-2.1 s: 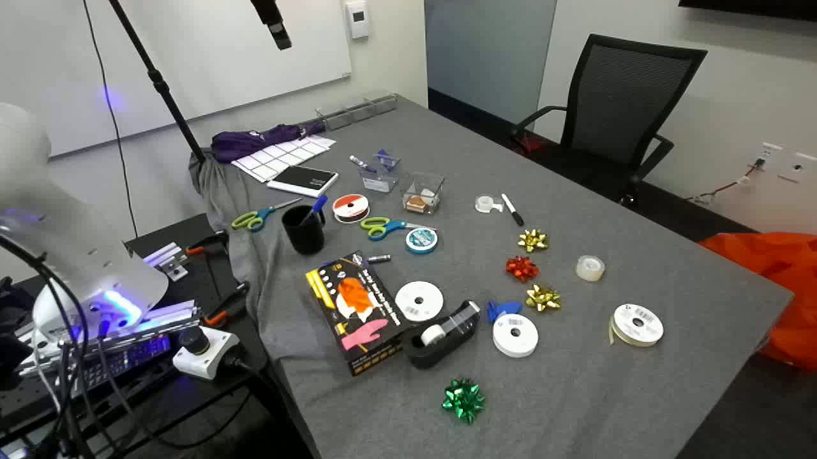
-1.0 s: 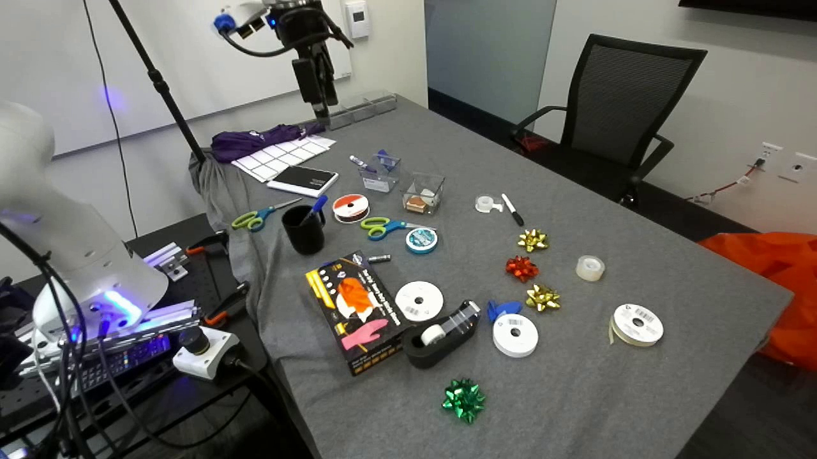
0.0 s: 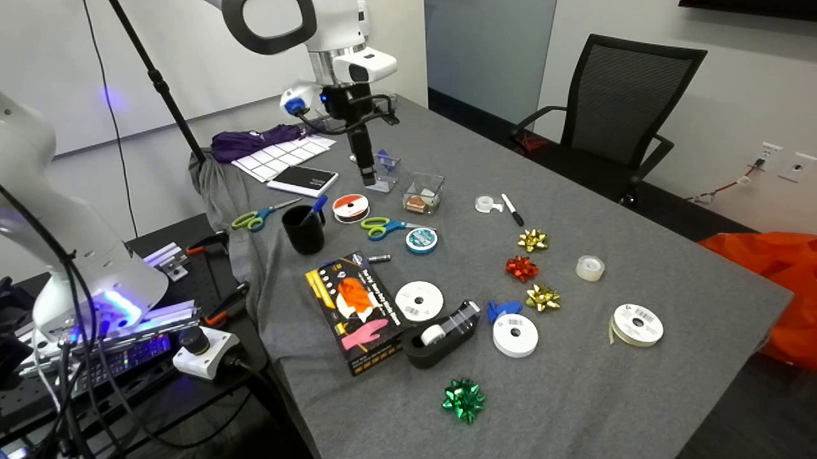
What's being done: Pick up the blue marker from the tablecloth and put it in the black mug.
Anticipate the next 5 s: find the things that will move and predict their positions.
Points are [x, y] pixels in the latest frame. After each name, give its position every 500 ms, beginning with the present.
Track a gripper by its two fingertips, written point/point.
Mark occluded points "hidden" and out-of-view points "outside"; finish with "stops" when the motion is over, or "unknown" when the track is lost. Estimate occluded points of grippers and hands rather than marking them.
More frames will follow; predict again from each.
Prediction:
blue marker: [356, 261] [356, 261] [356, 261] [356, 261] [356, 261] [356, 261] [356, 261] [357, 260] [357, 259] [352, 252] [347, 245]
gripper: [371, 182]/[364, 164] [366, 200]/[359, 181] [369, 231]/[361, 209] [378, 240]/[372, 216] [383, 252]/[379, 228] [381, 263]/[377, 239] [382, 264]/[380, 240] [384, 266]/[383, 249] [385, 261]/[385, 256] [383, 261]/[382, 256] [377, 249]/[376, 244]

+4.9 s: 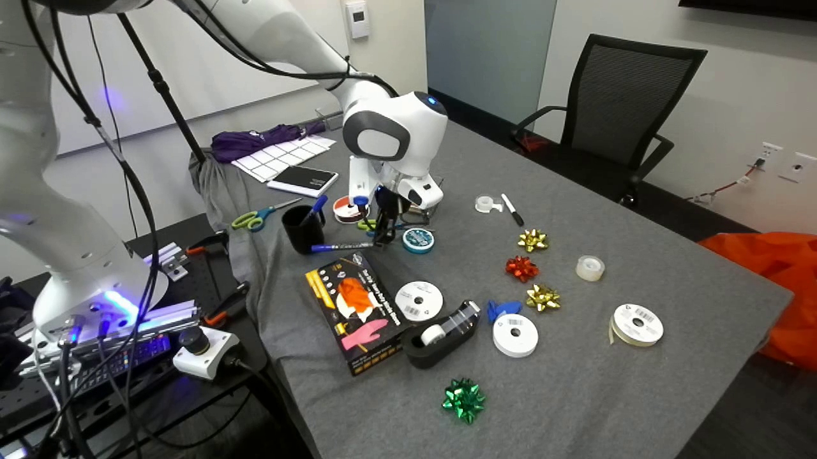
blue marker: [347, 246] [346, 241] [354, 236] [373, 233] [387, 237] [397, 243] [408, 255] stops
gripper: [377, 251]/[377, 246] [377, 245]/[377, 240] [382, 241]/[382, 236] [403, 234]/[403, 229] [414, 236]/[413, 230] [423, 236]/[422, 230] [432, 229]/[432, 228] [419, 252]/[416, 237] [403, 260]/[395, 234] [396, 267]/[389, 241] [393, 265]/[390, 251]

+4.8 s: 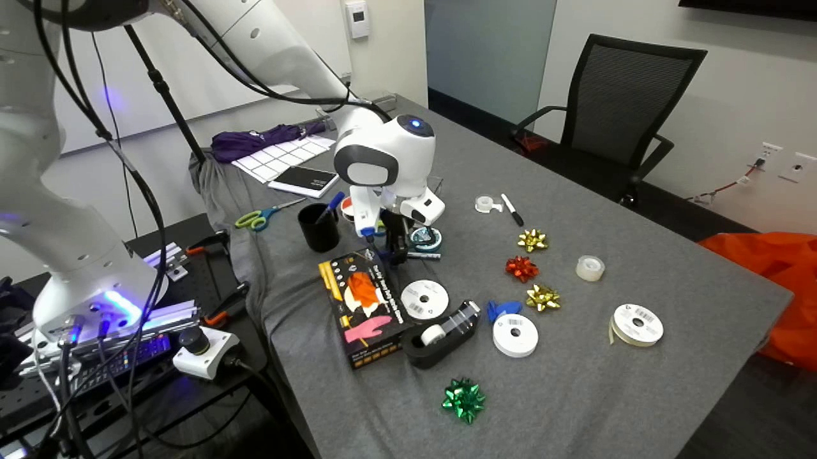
blue marker: [408, 255] [407, 252] [406, 245] [409, 229] [411, 205] [388, 198] [366, 192] [350, 187] [334, 184] [327, 186] [325, 198]
gripper: [394, 268]/[389, 248] [393, 261]/[391, 254] [393, 255]/[392, 249] [394, 239]/[392, 233] [396, 215]/[394, 209] [384, 191]/[382, 185] [353, 208]/[350, 202] [332, 211]/[328, 205] [324, 202]/[319, 196] [319, 205]/[313, 200] [319, 216]/[313, 212]

